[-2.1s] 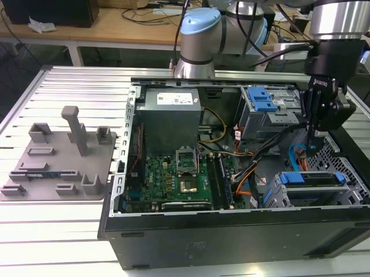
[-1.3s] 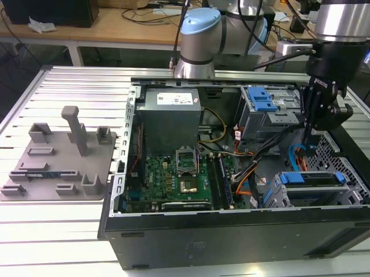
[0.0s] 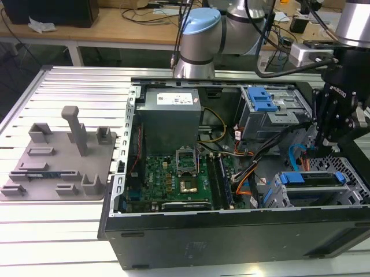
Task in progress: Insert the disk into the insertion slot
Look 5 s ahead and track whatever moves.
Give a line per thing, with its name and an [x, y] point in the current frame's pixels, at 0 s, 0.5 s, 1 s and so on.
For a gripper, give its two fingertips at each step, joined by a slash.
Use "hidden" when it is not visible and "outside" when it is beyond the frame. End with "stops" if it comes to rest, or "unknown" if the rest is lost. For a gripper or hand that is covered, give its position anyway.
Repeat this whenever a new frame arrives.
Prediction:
gripper: [320, 151]/[322, 154] [322, 155]/[324, 158] [323, 155]/[325, 158] [324, 155]/[326, 158] [324, 155]/[326, 158] [325, 155]/[327, 158] [327, 158]/[329, 160] [327, 159]/[329, 162] [327, 159]/[329, 162] [326, 159]/[328, 162] [329, 160]/[331, 163]

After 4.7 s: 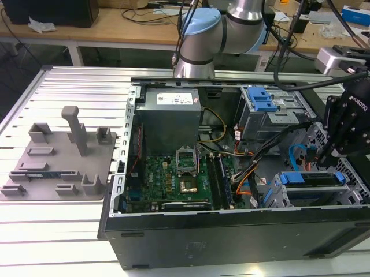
gripper: [326, 159]/[328, 162] [329, 160]/[331, 163] [329, 161]/[331, 164] [330, 162]/[331, 165] [330, 163]/[331, 166] [330, 164]/[331, 167] stops

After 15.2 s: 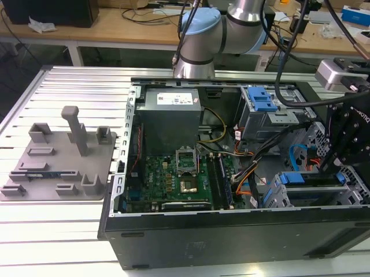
gripper: [329, 167]/[331, 170] [329, 167]/[331, 170] [329, 167]/[331, 170] [328, 168]/[330, 171] [328, 169]/[330, 172] [327, 170]/[329, 173] [328, 172]/[330, 175] [328, 170]/[331, 177] [337, 155]/[341, 161] [338, 149]/[342, 155] [335, 144]/[340, 150]

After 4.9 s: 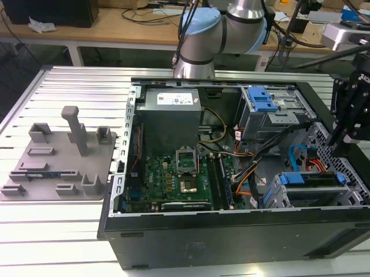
gripper: [335, 145]/[340, 150] [333, 142]/[338, 147] [323, 143]/[327, 147] [318, 147]/[322, 151] [311, 144]/[316, 148] [309, 142]/[315, 148] [310, 143]/[317, 149] [310, 145]/[317, 151] stops

